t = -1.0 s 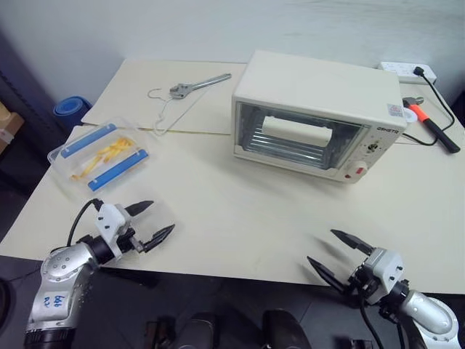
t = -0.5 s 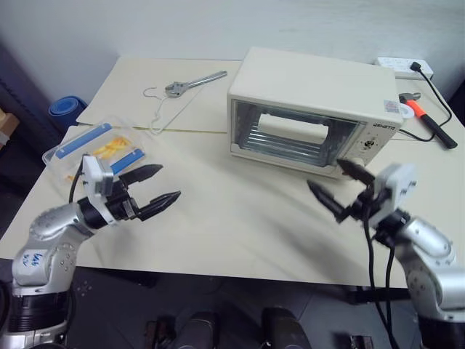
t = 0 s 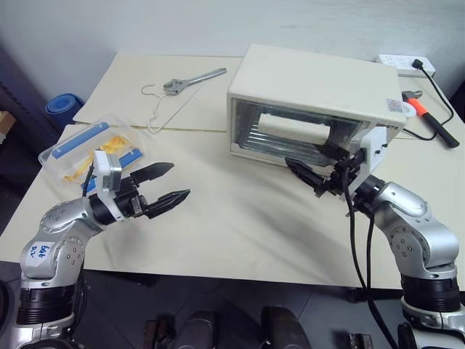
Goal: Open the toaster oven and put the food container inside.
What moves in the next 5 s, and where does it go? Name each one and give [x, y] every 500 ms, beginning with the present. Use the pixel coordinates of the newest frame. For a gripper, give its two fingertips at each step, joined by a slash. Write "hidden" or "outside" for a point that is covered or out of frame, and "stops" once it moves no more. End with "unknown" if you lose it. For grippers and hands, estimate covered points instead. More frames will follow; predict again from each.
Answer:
clear food container with blue clips: [92, 153] [93, 151] [98, 151] [93, 153] [93, 153] [88, 153] [84, 153] [139, 160] [202, 166] [264, 173] [259, 172]
glass toaster oven door with white handle: [294, 137] [282, 170] [283, 185] [275, 191] [275, 191] [268, 190] [262, 189] [264, 189] stops
left gripper: [174, 164]/[190, 190] [190, 121]/[201, 132] [243, 156]/[243, 160] [223, 179]/[225, 182] [38, 222]/[73, 217] [51, 197]/[69, 195] [64, 171]/[65, 174] [109, 166]/[110, 169] [167, 159]/[169, 162] [226, 153]/[227, 156] [182, 129]/[189, 136]
right gripper: [285, 159]/[314, 142] [278, 220]/[305, 189] [295, 242]/[316, 213] [320, 233]/[346, 203] [268, 211]/[291, 171] [265, 214]/[286, 174] [262, 217]/[281, 178] [272, 222]/[293, 185] [284, 229]/[308, 194] [296, 236]/[322, 204] [288, 244]/[299, 224]

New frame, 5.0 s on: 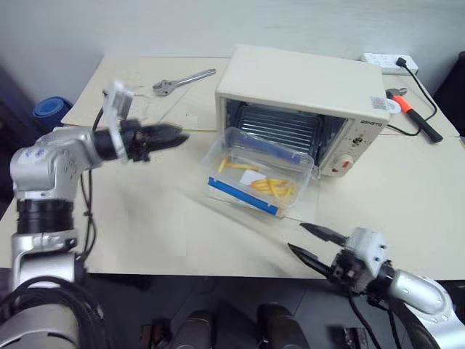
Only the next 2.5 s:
clear food container with blue clips: [259, 172] [270, 165] [279, 133] [280, 131] stops
glass toaster oven door with white handle: [267, 190] [270, 191] [267, 190] [273, 169] [280, 147] [283, 134]
left gripper: [182, 129]/[189, 136] [233, 180]/[235, 184] [245, 145]/[247, 148] [211, 147]/[219, 159] [177, 149]/[191, 170] [153, 169]/[170, 196]
right gripper: [288, 244]/[299, 224] [271, 196]/[273, 193] [281, 157]/[284, 154] [300, 151]/[303, 148] [318, 145]/[322, 141] [320, 166]/[326, 158]

